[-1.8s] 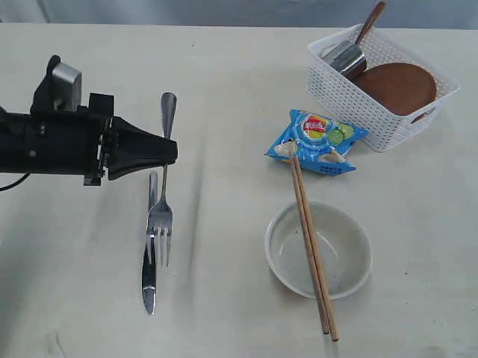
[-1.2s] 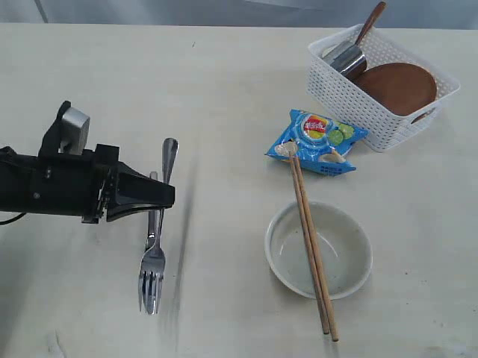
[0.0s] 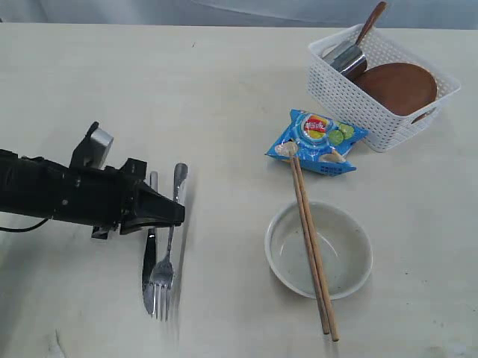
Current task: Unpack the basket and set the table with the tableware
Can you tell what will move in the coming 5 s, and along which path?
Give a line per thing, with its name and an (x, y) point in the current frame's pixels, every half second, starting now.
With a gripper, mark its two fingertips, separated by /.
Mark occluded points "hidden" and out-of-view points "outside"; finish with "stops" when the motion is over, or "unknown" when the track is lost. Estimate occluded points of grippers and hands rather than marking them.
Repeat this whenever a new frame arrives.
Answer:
silver fork: (169, 245) (176, 233) (185, 238) (183, 237) (184, 236) (190, 239) stops
robot's left gripper: (185, 217)/(186, 216) (190, 206)/(191, 206) (194, 215)/(195, 215) (192, 215)/(193, 215) (192, 214)/(193, 213) (185, 219)/(203, 205) (195, 216)/(211, 202) (192, 170)/(210, 159) (181, 61)/(181, 61) (154, 140)/(164, 145) (163, 192)/(198, 199)

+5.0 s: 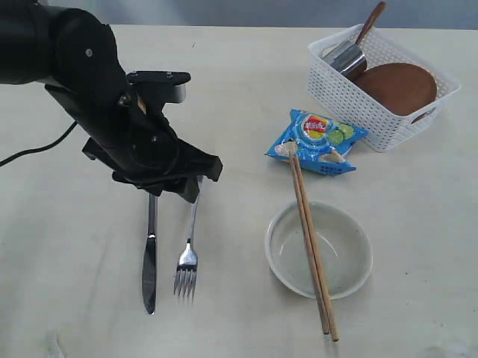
brown wooden spoon: (363, 36) (363, 36) (363, 36) (363, 36) (363, 36) (364, 37) (366, 32) (369, 21) hidden hidden (457, 257)
robot's left gripper: (163, 192)/(198, 199) (164, 156)/(165, 156) (99, 182)/(99, 182) (64, 193)/(64, 193) (64, 193)/(64, 193) (64, 193)/(64, 193) (63, 193)/(63, 193) (63, 194)/(63, 194) (71, 171)/(71, 171) (43, 135)/(43, 135) (24, 114)/(24, 114)
robot's right gripper: outside outside (400, 3)/(400, 3) (400, 5)/(428, 21) (370, 8)/(392, 30) (367, 10)/(380, 27) (371, 14)/(374, 18) outside outside (462, 73)/(467, 78) (412, 185)/(417, 187)

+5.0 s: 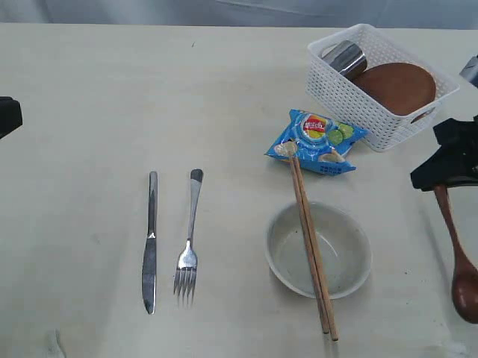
brown wooden spoon: (457, 257) (427, 260) (415, 263) (412, 260) stops
steel cup: (344, 62) (344, 62) (344, 62) (344, 62) (344, 62) (344, 62) (344, 62) (344, 62) (348, 62) (354, 63) (361, 3)
robot's right gripper: (412, 185)/(417, 187) (389, 194)/(394, 197) (383, 206)/(387, 209) (375, 197)/(393, 209) (397, 69)/(409, 81) (347, 38)/(369, 43) (342, 56)/(363, 57) (336, 55)/(356, 57) (333, 59)/(340, 61) (339, 54)/(342, 55) outside

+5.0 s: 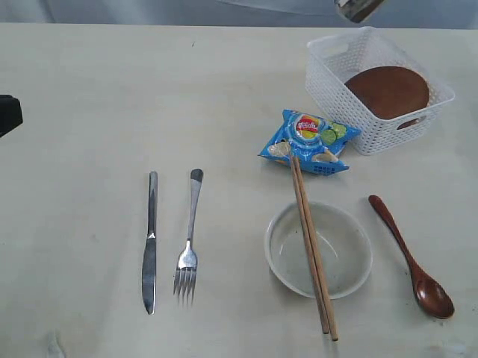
steel cup: (361, 3) (240, 60) (222, 80) (204, 101) (189, 114) (178, 117) (176, 120) stops
robot's left gripper: (24, 111)/(24, 111) (16, 104)/(16, 104) outside outside stops
robot's right gripper: outside (220, 55)/(224, 53) (170, 118)/(174, 116) (179, 125)/(182, 123) (167, 123)/(170, 120) (157, 126)/(160, 123) (154, 132)/(165, 124) (137, 103)/(168, 84) (217, 35)/(242, 19) (425, 52)/(459, 49) (432, 73)/(469, 77)

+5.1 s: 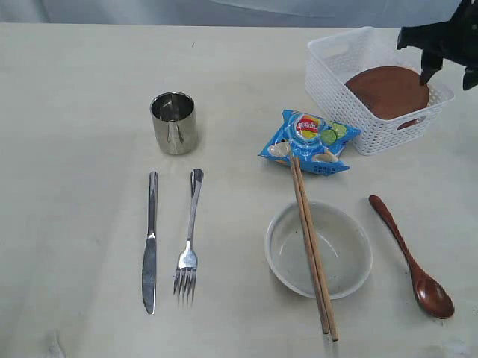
round brown plate: (387, 95) (387, 95) (387, 95) (386, 95) (384, 95) (386, 95) (389, 97) (378, 95) (367, 92) (369, 77) (373, 56)
white plastic basket: (377, 91) (377, 91) (377, 91) (377, 91) (377, 91) (378, 91) (383, 93) (377, 94) (368, 92) stops
blue chip bag: (309, 142) (309, 142) (309, 142) (309, 142) (309, 142) (308, 142) (308, 142) (305, 143) (298, 143) stops
robot's right gripper: (423, 83)/(465, 87) (406, 80)/(443, 86) (398, 95)/(433, 101) (394, 92)/(433, 98) (390, 100)/(428, 107) (388, 93)/(435, 100) (386, 106)/(431, 113) (384, 106)/(421, 113) (399, 105)/(406, 106) (410, 74)/(414, 75) (416, 52)/(421, 54)

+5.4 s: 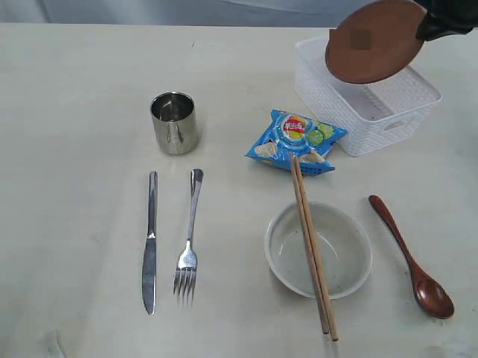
round brown plate: (376, 41) (341, 36) (263, 73) (244, 106) (249, 116) (243, 116) (251, 88) (255, 76) (254, 71) (239, 61) (230, 62)
robot's left gripper: outside outside outside outside outside outside (75, 119)/(106, 126) (115, 82)/(148, 87) (40, 119)/(66, 123) (142, 48)/(155, 32) (169, 61)/(186, 52)
robot's right gripper: (420, 36)/(425, 37) (394, 24)/(399, 26) (309, 61)/(313, 62) (284, 91)/(289, 92) (289, 102)/(293, 103) (281, 104)/(285, 105) (293, 75)/(297, 76) (298, 62)/(303, 63) (299, 60)/(304, 61) (286, 52)/(291, 54) (275, 53)/(279, 54)

